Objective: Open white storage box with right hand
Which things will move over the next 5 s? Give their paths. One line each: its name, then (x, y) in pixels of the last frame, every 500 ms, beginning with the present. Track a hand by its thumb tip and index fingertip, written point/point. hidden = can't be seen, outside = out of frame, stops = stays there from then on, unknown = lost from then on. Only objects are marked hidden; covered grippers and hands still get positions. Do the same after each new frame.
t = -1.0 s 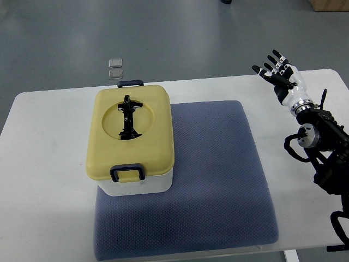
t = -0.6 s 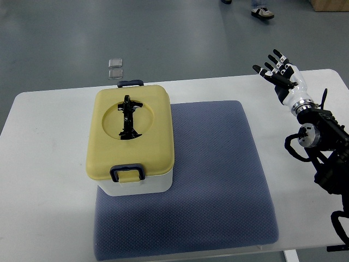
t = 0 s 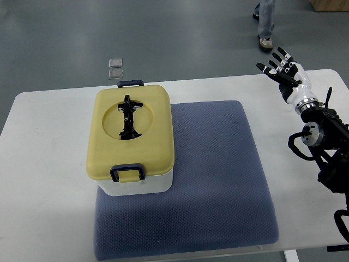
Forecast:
yellow box lid with black handle: (131, 131) (131, 131) (131, 131) (131, 131) (131, 131) (131, 131) (131, 131) (131, 131) (131, 131) (130, 131) (123, 126)
white and black robot hand: (258, 65)/(279, 49) (261, 63)/(282, 45) (264, 55)/(285, 36) (230, 43)/(241, 14) (197, 51)/(188, 18) (167, 92)/(124, 65) (150, 113)/(100, 96) (143, 120)/(104, 117) (138, 117)/(110, 120) (134, 115)/(118, 121) (128, 103)/(112, 106)

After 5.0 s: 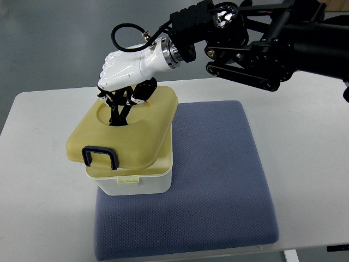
yellow box lid with black handle: (123, 126) (148, 86) (190, 77) (212, 88) (215, 109) (223, 123) (225, 140) (222, 149) (221, 151) stops
white and black robot hand: (128, 103)/(112, 106) (159, 59)/(145, 59) (205, 52)/(192, 50) (229, 66)/(215, 63) (233, 89)/(220, 86) (240, 105)/(227, 102) (239, 126)/(226, 124) (233, 119)/(218, 105) (229, 90)/(210, 57) (228, 40)/(229, 1) (249, 31)/(269, 8)

